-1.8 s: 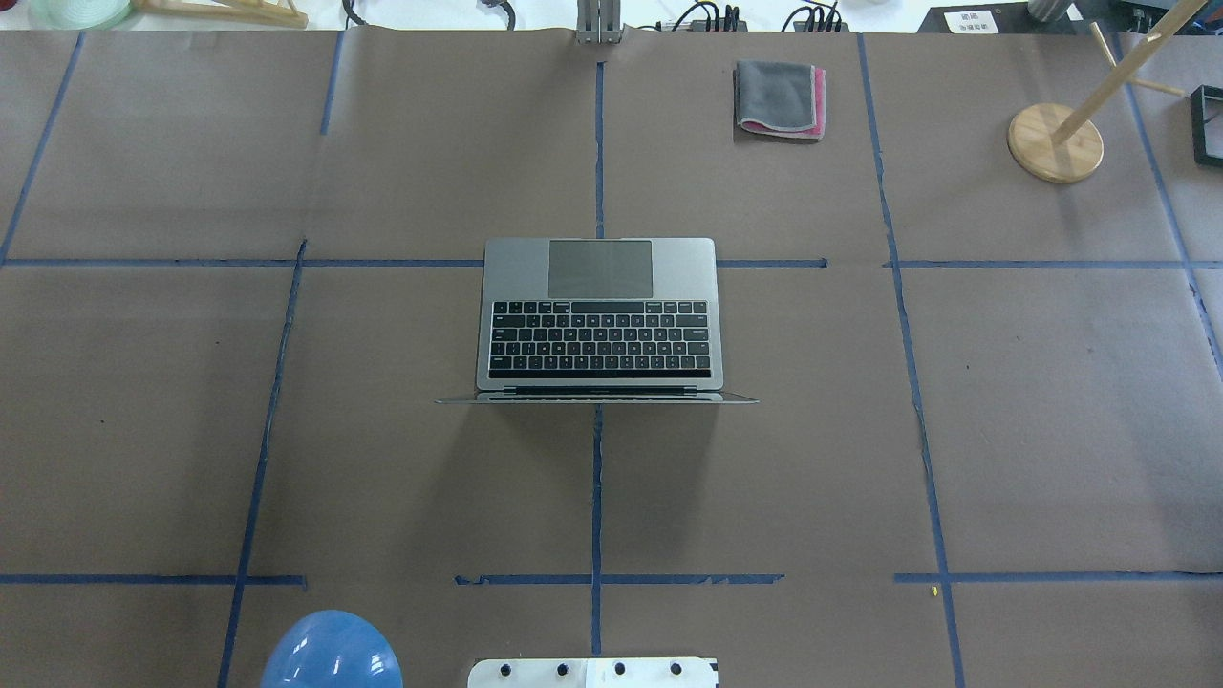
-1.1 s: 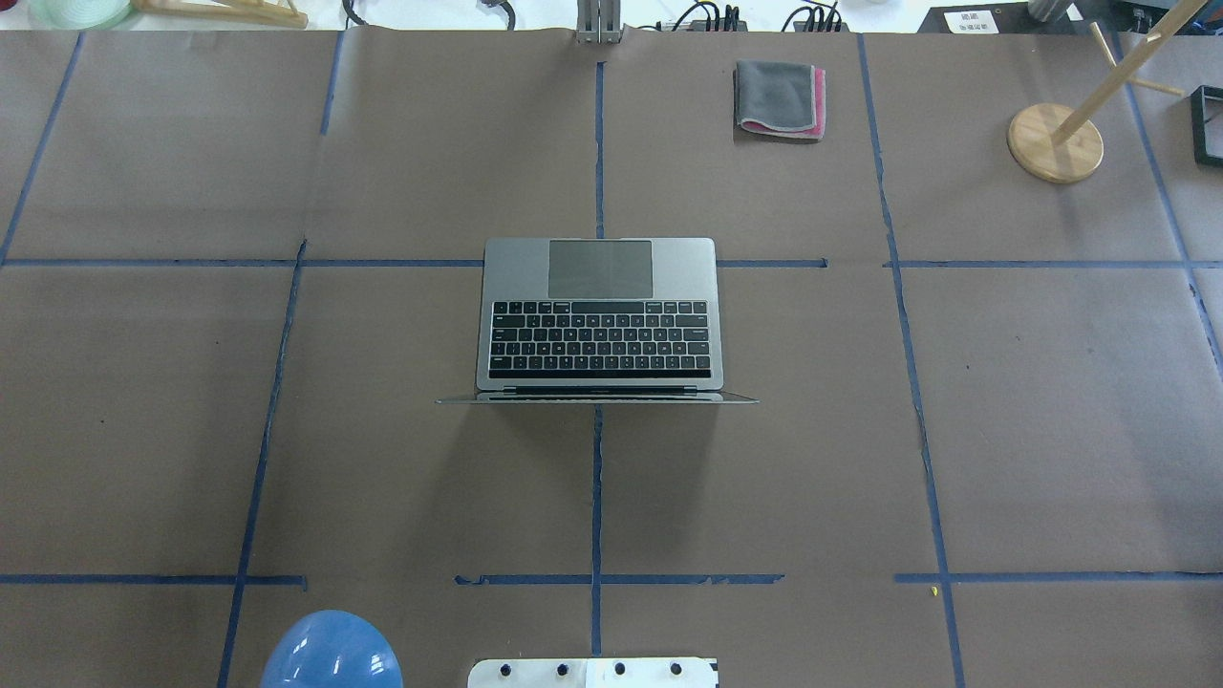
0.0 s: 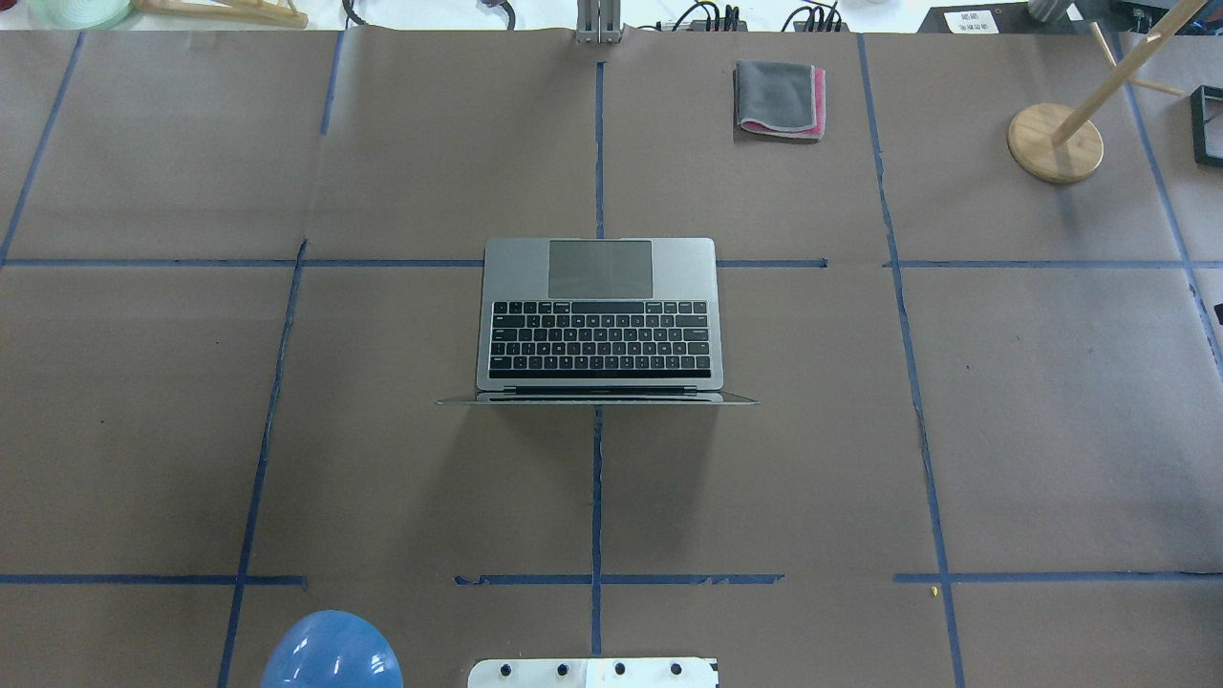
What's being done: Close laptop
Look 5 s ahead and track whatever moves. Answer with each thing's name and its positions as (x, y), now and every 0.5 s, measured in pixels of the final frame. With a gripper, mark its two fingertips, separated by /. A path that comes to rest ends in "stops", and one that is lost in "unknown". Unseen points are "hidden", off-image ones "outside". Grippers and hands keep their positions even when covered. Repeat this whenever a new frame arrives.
robot's left gripper: outside outside (58, 318)/(112, 326) (143, 349)/(193, 347) (244, 391)/(296, 383) (320, 461)/(373, 463) (392, 480)/(421, 482) (452, 473)/(452, 473) (475, 468)/(475, 468) (483, 458)/(483, 458) (476, 436)/(476, 436)
robot's right gripper: (1204, 319)/outside (1095, 338)/(1149, 333) (1022, 368)/(1067, 368) (931, 397)/(974, 405) (854, 434)/(897, 446) (808, 496)/(842, 500) (767, 512)/(782, 513) (730, 494)/(730, 494) (731, 470)/(731, 470) (728, 432)/(728, 432) (722, 415)/(722, 415)

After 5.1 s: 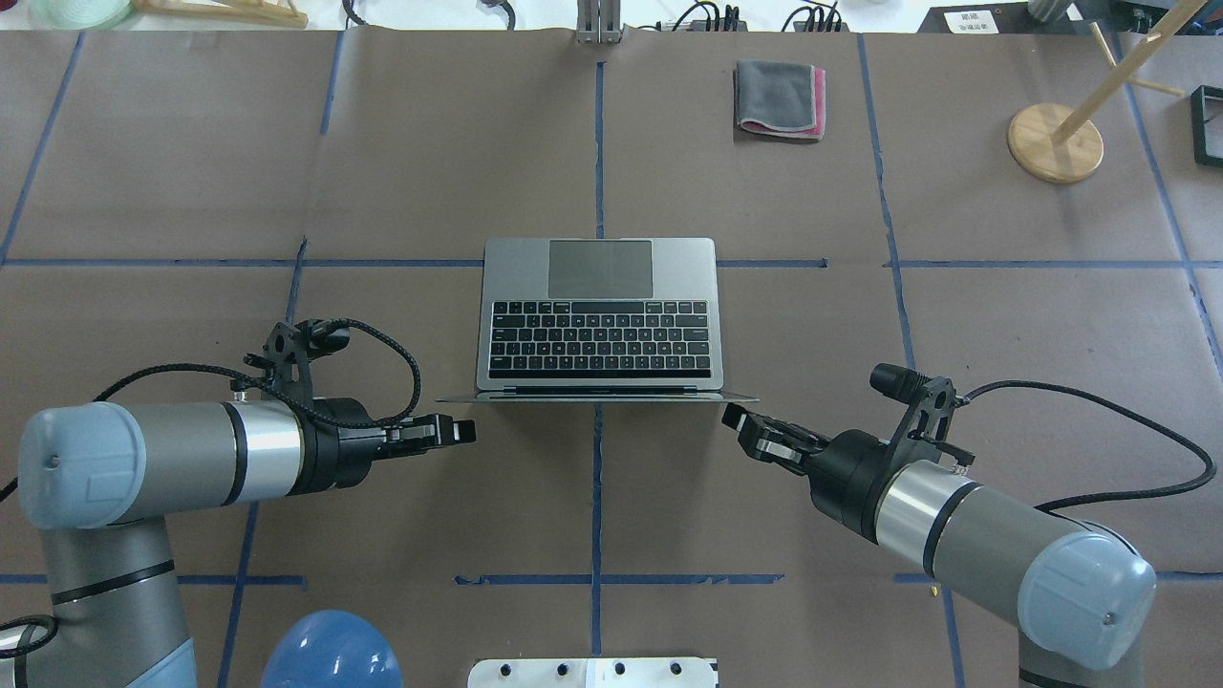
robot's left gripper: (473, 430)/(474, 430) (464, 406)/(464, 406) (457, 380)/(458, 380) (451, 364)/(451, 364) (470, 348)/(470, 348) (472, 327)/(472, 327) (482, 304)/(482, 304) (491, 289)/(492, 289) (497, 279)/(497, 279) (494, 279)/(494, 279) (457, 293)/(489, 281)
robot's right gripper: (724, 412)/(724, 412) (726, 396)/(726, 396) (730, 377)/(730, 377) (713, 348)/(713, 348) (713, 334)/(713, 334) (703, 312)/(703, 312) (703, 298)/(703, 298) (689, 291)/(689, 291) (683, 291)/(683, 291) (682, 291)/(683, 292) (694, 290)/(724, 301)

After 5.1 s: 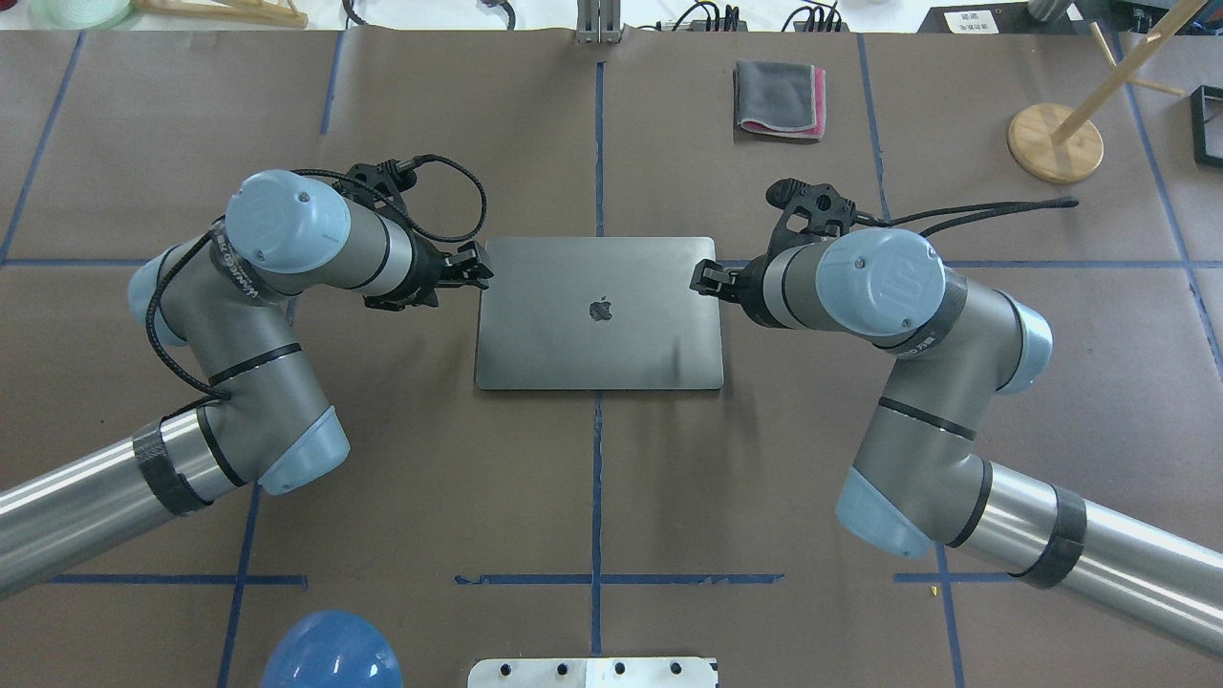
robot's left gripper: (438, 298)/(481, 283) (273, 294)/(352, 294) (15, 270)/(96, 291) outside outside outside outside stops
robot's right gripper: (702, 289)/(743, 302) (794, 282)/(873, 286) (1029, 278)/(1107, 262) outside outside outside stops

